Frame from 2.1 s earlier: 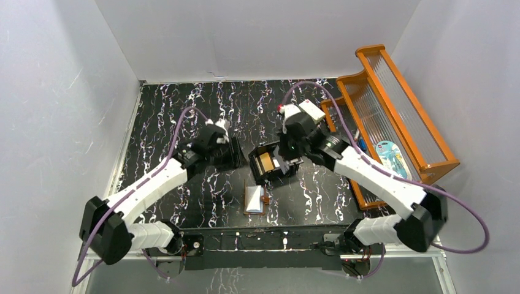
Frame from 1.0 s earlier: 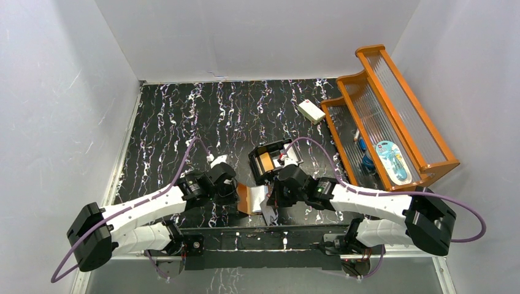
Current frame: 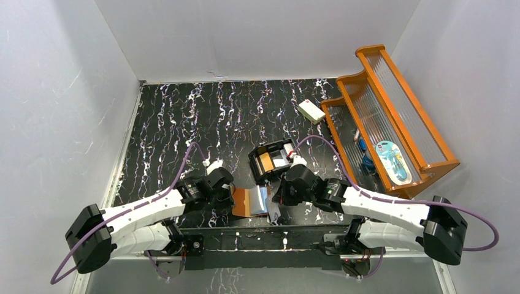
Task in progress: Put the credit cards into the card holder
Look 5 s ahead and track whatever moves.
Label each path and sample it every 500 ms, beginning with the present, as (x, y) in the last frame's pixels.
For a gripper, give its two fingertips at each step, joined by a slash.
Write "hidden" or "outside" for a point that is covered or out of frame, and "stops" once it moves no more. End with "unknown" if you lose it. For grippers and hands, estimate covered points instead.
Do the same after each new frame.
silver credit card: (273, 210) (273, 211) (273, 211) (271, 210) (274, 208) (274, 209) (271, 210) (265, 209) (256, 206) (269, 197) (274, 199)
robot's right gripper: (273, 199)/(273, 199) (274, 200)/(274, 200) (274, 200)/(274, 200) (269, 199)/(269, 199) (275, 197)/(275, 197) (274, 198)/(274, 198) (271, 200)/(271, 200) (263, 199)/(263, 199) (256, 196)/(256, 196) (272, 189)/(272, 189) (281, 198)/(281, 198)

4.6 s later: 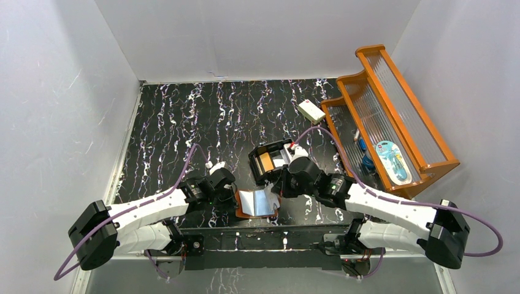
silver credit card: (272, 197) (275, 200) (277, 202) (279, 205) (278, 207) (273, 207) (267, 208) (264, 206) (260, 205) (263, 207) (264, 209)
robot's left gripper: (237, 205)/(238, 205) (237, 206)/(238, 206) (237, 206)/(238, 206) (237, 206)/(238, 206) (237, 206)/(238, 206) (236, 206)/(238, 206) (239, 204)/(246, 202) (239, 204)/(249, 201) (240, 202)/(251, 199) (240, 204)/(241, 204) (240, 209)/(241, 208)
robot's right gripper: (273, 189)/(273, 189) (281, 198)/(281, 198) (282, 192)/(282, 192) (279, 195)/(279, 195) (278, 198)/(278, 198) (272, 197)/(272, 197) (266, 198)/(266, 198) (259, 194)/(259, 194) (258, 196)/(258, 196) (264, 196)/(264, 196) (264, 199)/(264, 199)

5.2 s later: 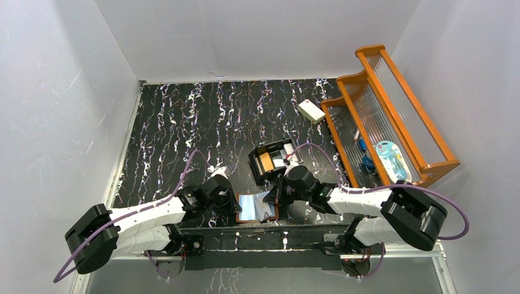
silver credit card: (262, 209) (261, 208) (260, 207) (259, 207) (258, 207) (256, 207) (256, 207) (253, 208) stops
robot's right gripper: (264, 199)/(264, 199) (263, 199)/(263, 199) (262, 198)/(262, 198) (260, 198)/(260, 198) (259, 197)/(259, 197) (256, 198)/(256, 198) (258, 198)/(265, 199) (254, 201)/(259, 201) (249, 204)/(254, 204) stops

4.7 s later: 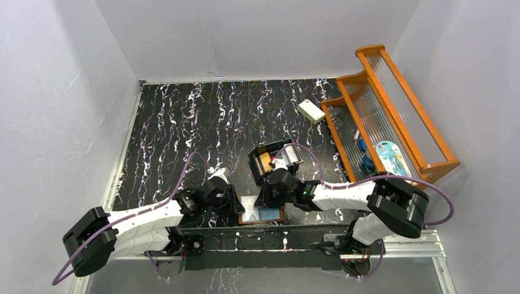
robot's left gripper: (240, 210)/(244, 209) (240, 209)/(245, 208) (241, 206)/(243, 206) (236, 203)/(238, 203) stops
robot's right gripper: (255, 204)/(259, 204) (254, 205)/(256, 205) (256, 202)/(260, 202) (267, 158)/(278, 156) (282, 152)/(292, 149) (289, 151)/(294, 148) (291, 150)/(293, 148) (291, 149)/(292, 149) (292, 148)/(292, 148) (290, 146)/(290, 146) (289, 145)/(289, 145)

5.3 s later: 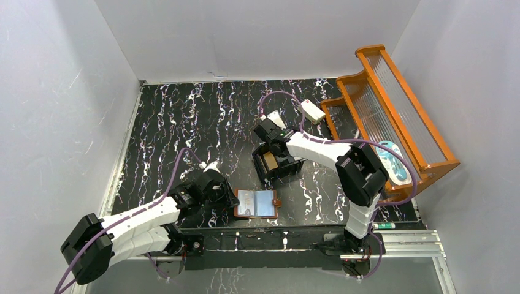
silver credit card: (282, 158) (282, 158) (283, 158) (283, 158) (284, 157) (286, 156) (271, 158) (250, 160) (248, 163) (248, 168) (251, 176)
robot's left gripper: (234, 202)/(238, 201) (234, 202)/(238, 201) (234, 202)/(238, 201) (234, 202)/(238, 201) (233, 202)/(238, 200) (232, 187)/(241, 184) (238, 172)/(245, 168) (242, 168)/(249, 165) (236, 169)/(245, 166) (242, 165)/(242, 165) (249, 179)/(249, 179)
robot's right gripper: (290, 149)/(293, 148) (290, 151)/(296, 148) (293, 150)/(297, 148) (294, 149)/(295, 148) (291, 146)/(291, 146) (284, 142)/(284, 142) (261, 155)/(261, 155) (254, 157)/(254, 157) (255, 160)/(255, 160) (252, 163)/(252, 163) (261, 174)/(266, 176)

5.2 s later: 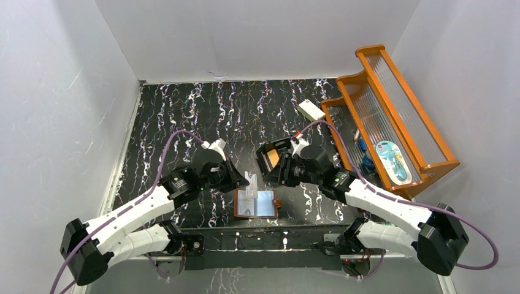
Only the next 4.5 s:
silver credit card: (251, 185) (251, 197) (251, 203) (252, 203) (252, 204) (252, 204) (251, 205) (253, 206) (253, 206) (259, 206)
robot's left gripper: (248, 182)/(249, 182) (247, 197)/(247, 196) (248, 202)/(249, 202) (247, 204)/(248, 203) (248, 201)/(249, 201) (249, 201)/(250, 201) (247, 202)/(247, 201) (250, 202)/(250, 202) (250, 202)/(250, 202) (254, 204)/(258, 202)
robot's right gripper: (264, 179)/(270, 180) (269, 196)/(277, 195) (273, 198)/(276, 197) (274, 199)/(276, 199) (274, 199)/(276, 199) (274, 199)/(276, 199) (273, 199)/(274, 198) stops

